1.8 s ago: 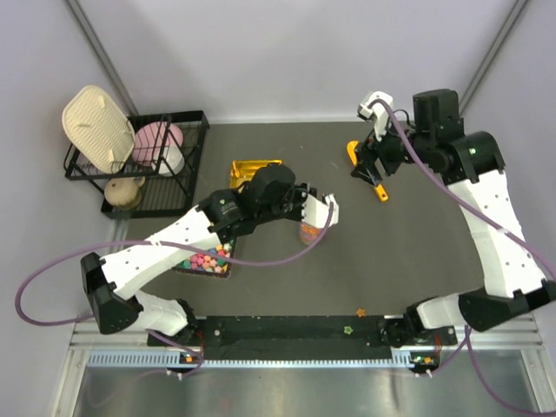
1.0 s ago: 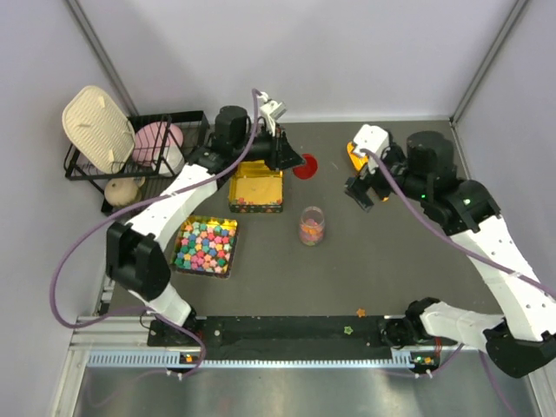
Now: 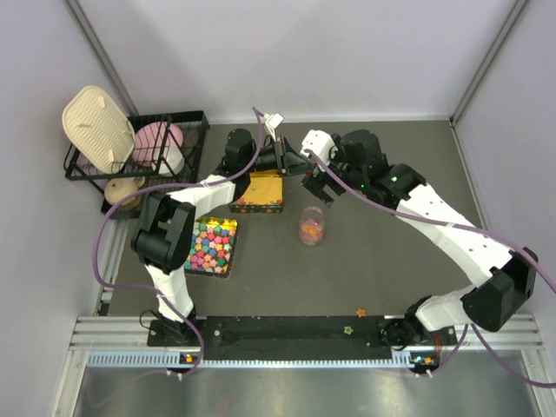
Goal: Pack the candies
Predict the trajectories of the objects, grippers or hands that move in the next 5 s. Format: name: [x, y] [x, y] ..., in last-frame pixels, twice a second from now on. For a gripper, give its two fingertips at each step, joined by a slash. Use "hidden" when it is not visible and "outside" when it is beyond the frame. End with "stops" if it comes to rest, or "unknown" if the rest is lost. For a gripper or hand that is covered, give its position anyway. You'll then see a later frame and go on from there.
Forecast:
red jar lid: [314, 175] hidden hidden hidden [324, 175] [340, 162] [347, 156] [347, 180] [340, 200] [333, 212] [329, 216]
robot's left gripper: [315, 168]/[316, 168] [316, 167]/[317, 166] [316, 167]/[317, 166] [316, 167]/[317, 166] [304, 171]/[309, 171] [289, 192]/[299, 200] [294, 216]/[301, 236] [303, 226]/[310, 250] [304, 230]/[314, 254] [308, 229]/[318, 253] [312, 229]/[321, 250]
robot's right gripper: [313, 190]/[331, 163] [312, 186]/[329, 162] [312, 185]/[326, 164] [314, 182]/[325, 165] [322, 185]/[333, 168] [343, 173]/[357, 156] [345, 167]/[360, 151] [349, 183]/[362, 165] [338, 210]/[348, 193] [333, 222]/[341, 206] [330, 225]/[338, 209]

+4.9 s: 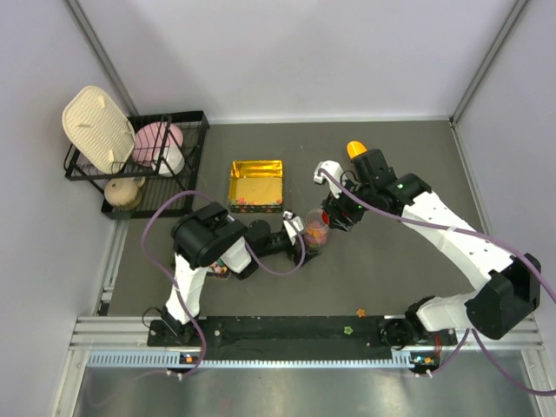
red jar lid: [330, 215] [324, 219] [320, 220] [318, 220] [316, 220] [319, 221] [317, 218] stops
robot's right gripper: [331, 224]/[339, 208] [327, 228]/[334, 213] [317, 225]/[325, 209] [315, 224]/[322, 209] [315, 227]/[323, 211] [317, 234]/[329, 210] [320, 216]/[331, 196] [313, 213]/[318, 205] [318, 207]/[319, 205] [327, 213]/[328, 211] [321, 197]/[324, 193]

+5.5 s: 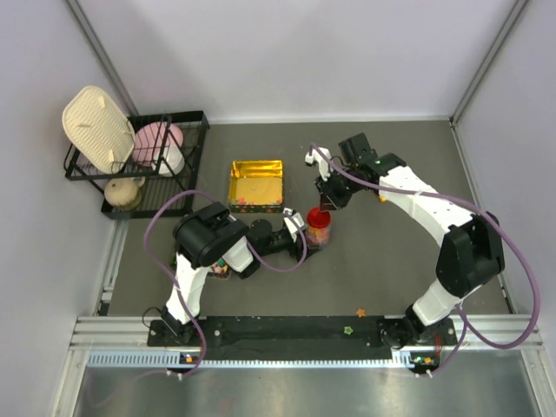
robot's left gripper: [313, 229]/[322, 247] [313, 229]/[322, 247] [313, 229]/[322, 247] [313, 229]/[322, 247] [313, 229]/[323, 246] [314, 229]/[323, 248] [311, 231]/[321, 255] [305, 238]/[312, 265] [288, 206]/[298, 234] [267, 165]/[285, 189] [197, 129]/[231, 143]
robot's right gripper: [320, 209]/[322, 207] [314, 207]/[317, 202] [316, 210]/[318, 208] [325, 215]/[326, 213] [335, 239]/[336, 237] [340, 237]/[343, 232] [338, 230]/[350, 211] [341, 229]/[354, 204] [345, 228]/[360, 201] [353, 201]/[377, 175] [401, 159]/[444, 142]

